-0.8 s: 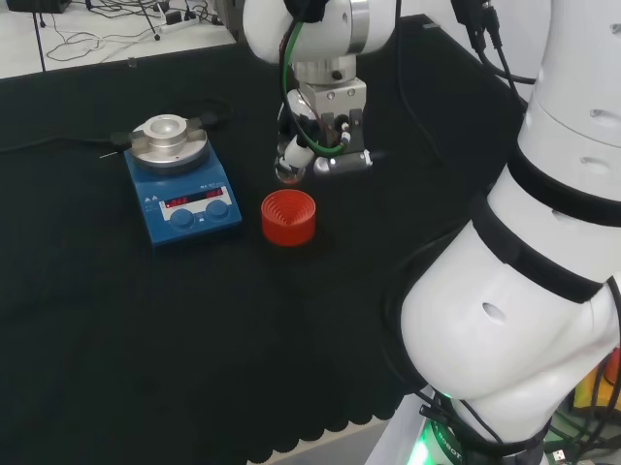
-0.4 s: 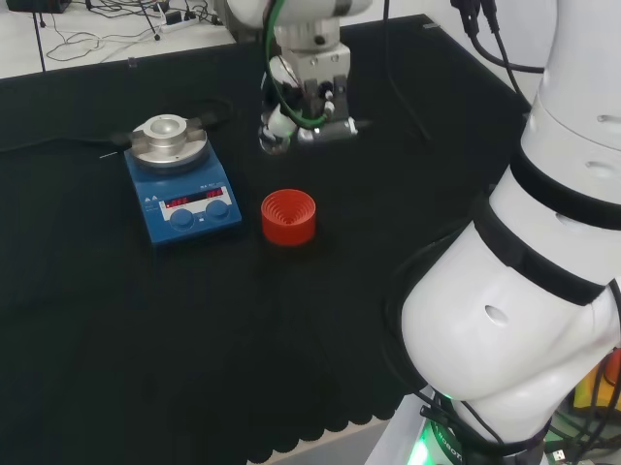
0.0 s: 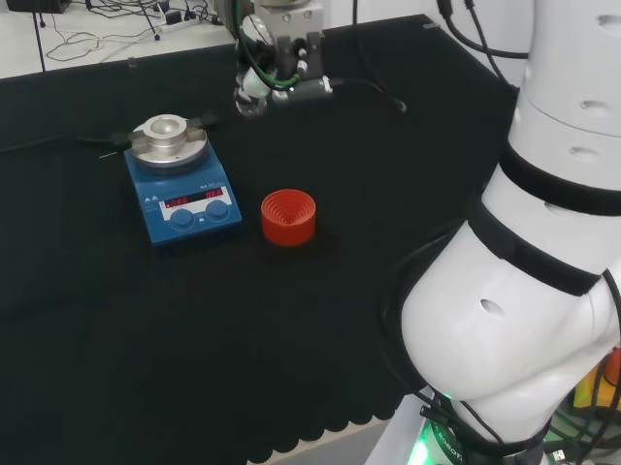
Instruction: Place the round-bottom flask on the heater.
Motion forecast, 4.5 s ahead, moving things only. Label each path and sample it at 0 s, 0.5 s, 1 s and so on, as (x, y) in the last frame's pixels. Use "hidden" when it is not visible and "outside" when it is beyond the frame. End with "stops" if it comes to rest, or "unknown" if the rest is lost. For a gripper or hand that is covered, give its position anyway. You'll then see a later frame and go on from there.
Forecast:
round-bottom glass flask: (249, 101) (216, 90) (188, 102) (173, 109) (163, 114) (161, 116) stops
robot's hand: (246, 85) (210, 74) (178, 83) (161, 95) (153, 101) (150, 100) (147, 103) (150, 104) (139, 93) (150, 88)

